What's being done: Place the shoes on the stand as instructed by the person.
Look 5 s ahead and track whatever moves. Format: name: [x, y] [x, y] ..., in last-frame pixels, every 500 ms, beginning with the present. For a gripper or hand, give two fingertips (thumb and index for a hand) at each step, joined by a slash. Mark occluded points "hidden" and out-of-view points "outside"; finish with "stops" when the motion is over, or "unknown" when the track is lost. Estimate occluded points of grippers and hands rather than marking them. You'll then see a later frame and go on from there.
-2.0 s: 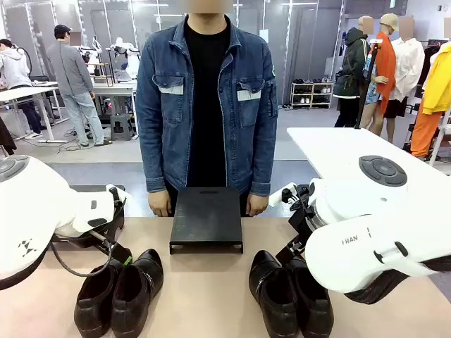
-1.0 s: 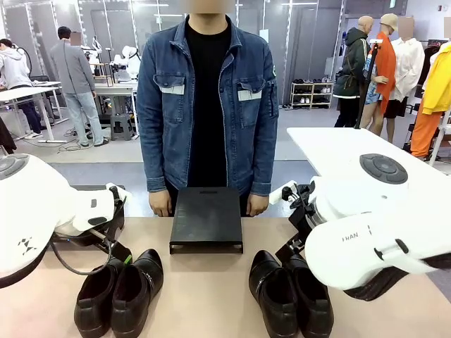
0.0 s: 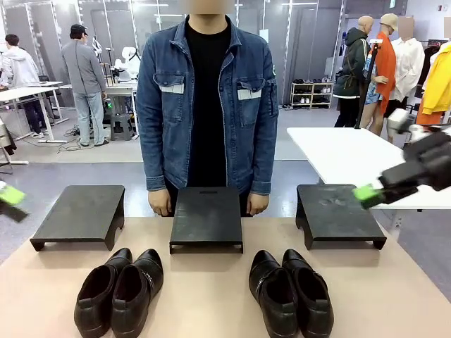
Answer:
hand on the left: [170, 211]/[166, 215] [171, 210]/[166, 213] [173, 208]/[168, 211] [172, 208]/[168, 210] [151, 51]/[144, 40] [196, 148]/[190, 162] [196, 153]/[191, 170] [195, 159]/[192, 177] [197, 162]/[191, 182] [199, 160]/[190, 179] [203, 159]/[194, 177]
hand on the right: [247, 211]/[252, 215] [247, 211]/[252, 215] [247, 211]/[252, 215] [249, 212]/[254, 215] [257, 213]/[261, 216] [259, 208]/[264, 211] [255, 209]/[260, 212] [251, 210]/[256, 213] [251, 211]/[255, 214] [261, 211]/[266, 215] [267, 212]/[272, 215]
robot's left gripper: [15, 202]/[22, 218] outside outside outside outside outside outside outside outside [52, 222]/[14, 234] [103, 242]/[58, 244]
robot's right gripper: [365, 207]/[363, 195] [448, 229]/outside outside stops

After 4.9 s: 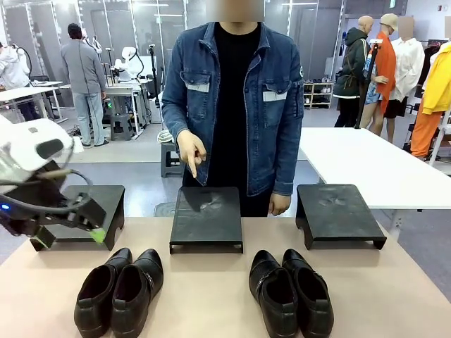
pair of black leather shoes: [118, 294] [118, 294] [118, 294] [118, 294] [118, 294] [118, 294] [117, 294] [117, 294] [116, 291] [113, 279] [119, 262]
hand on the left: [204, 159]/[195, 177] [198, 158]/[190, 177] stops
hand on the right: [270, 212]/[274, 215] [258, 212]/[262, 215] [250, 211]/[255, 215] stops
robot's left gripper: [99, 237]/[53, 240] [112, 256]/[69, 258] [122, 274]/[81, 276] [127, 280]/[88, 281] [130, 285]/[93, 286] [123, 296]/[103, 296] [117, 299]/[110, 299] [116, 298]/[112, 298] [116, 298]/[112, 298] [110, 291]/[106, 291] [117, 261]/[113, 261]

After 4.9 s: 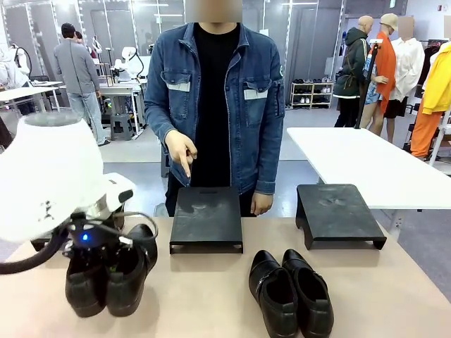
pair of black leather shoes: [111, 270] [152, 229] [181, 201] [197, 192] [202, 194] [202, 201] [203, 206] [205, 209] stops
hand on the left: [195, 158]/[189, 177] [196, 156]/[189, 175] [196, 156]/[190, 175] [198, 154]/[192, 173] [199, 152]/[192, 171] [198, 149]/[192, 168] [198, 147]/[192, 166] [198, 146]/[191, 165] [194, 149]/[188, 167] [187, 164]/[181, 179] [180, 186]/[175, 195]
robot's left gripper: [112, 270]/[108, 270] [151, 229]/[147, 229] [185, 202]/[182, 202] [198, 197]/[195, 197] [202, 198]/[199, 198] [204, 204]/[201, 204] [204, 207]/[202, 206] [213, 208]/[195, 206] [219, 202]/[193, 200] stops

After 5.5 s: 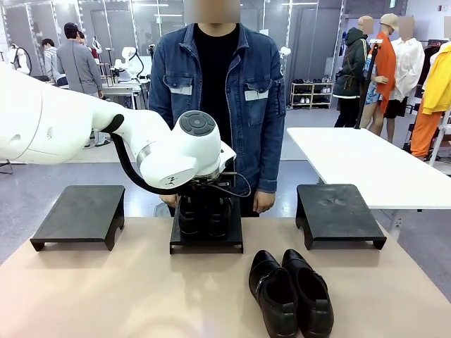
hand on the left: [177, 204]/[173, 208] [176, 205]/[173, 209] [176, 205]/[172, 210] [177, 204]/[173, 209] [180, 202]/[176, 207] [183, 196]/[179, 201] [162, 179]/[157, 182] [142, 166]/[133, 171] [133, 167]/[115, 176] [125, 167]/[101, 180] [126, 164]/[100, 178]
hand on the right: [254, 210]/[258, 213] [254, 211]/[258, 214] [255, 213]/[259, 216] [256, 213]/[260, 217] [257, 215]/[262, 219] [263, 216]/[268, 220] [253, 217]/[258, 221] [244, 216]/[248, 220] [242, 213]/[246, 216] [241, 211]/[244, 214] [245, 212]/[249, 215]
robot's left gripper: [220, 201]/[192, 199] [217, 191]/[188, 190] [196, 165]/[164, 172] [120, 163]/[103, 185] [9, 176]/[18, 214] outside stops

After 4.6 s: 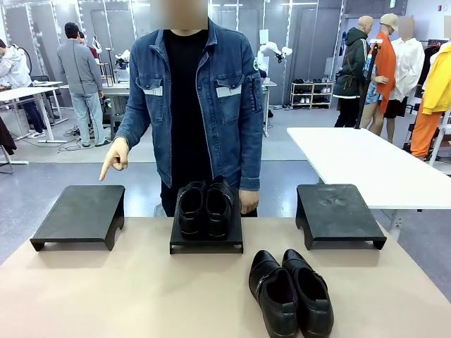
hand on the left: [125, 167]/[100, 180] [126, 164]/[101, 177] [129, 161]/[103, 174] [132, 158]/[107, 171] [133, 156]/[108, 170] outside [133, 156]/[109, 169] [134, 156]/[109, 169] outside outside [134, 156]/[109, 169]
hand on the right: [241, 211]/[245, 214] [246, 212]/[250, 216] [250, 214]/[254, 217] [253, 215]/[258, 218] [255, 215]/[260, 218] [255, 215]/[260, 218] outside outside outside outside outside
robot's left gripper: outside outside [5, 185]/[11, 225] [112, 179]/[93, 217] [211, 217]/[171, 241] [256, 231]/[212, 242] [285, 258]/[240, 264] [313, 260]/[271, 263] [321, 276]/[280, 277] [310, 282]/[274, 283] [304, 297]/[279, 297]

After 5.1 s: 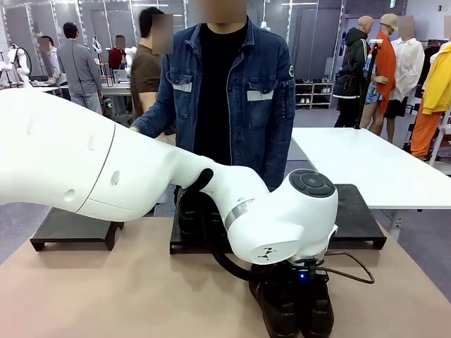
pair of black leather shoes: [291, 294] [291, 295] [292, 291] [281, 268] [212, 245] [129, 234] [46, 222] [44, 222] [45, 222] [52, 209] [67, 196]
robot's left gripper: [297, 298]/[285, 298] [295, 300]/[292, 300] [295, 295]/[292, 295] [290, 267]/[286, 267] [202, 240]/[199, 239] [90, 227]/[87, 226] [26, 220]/[23, 220] [27, 223]/[24, 223] [27, 225]/[24, 225] [40, 207]/[37, 206] [62, 194]/[59, 194]

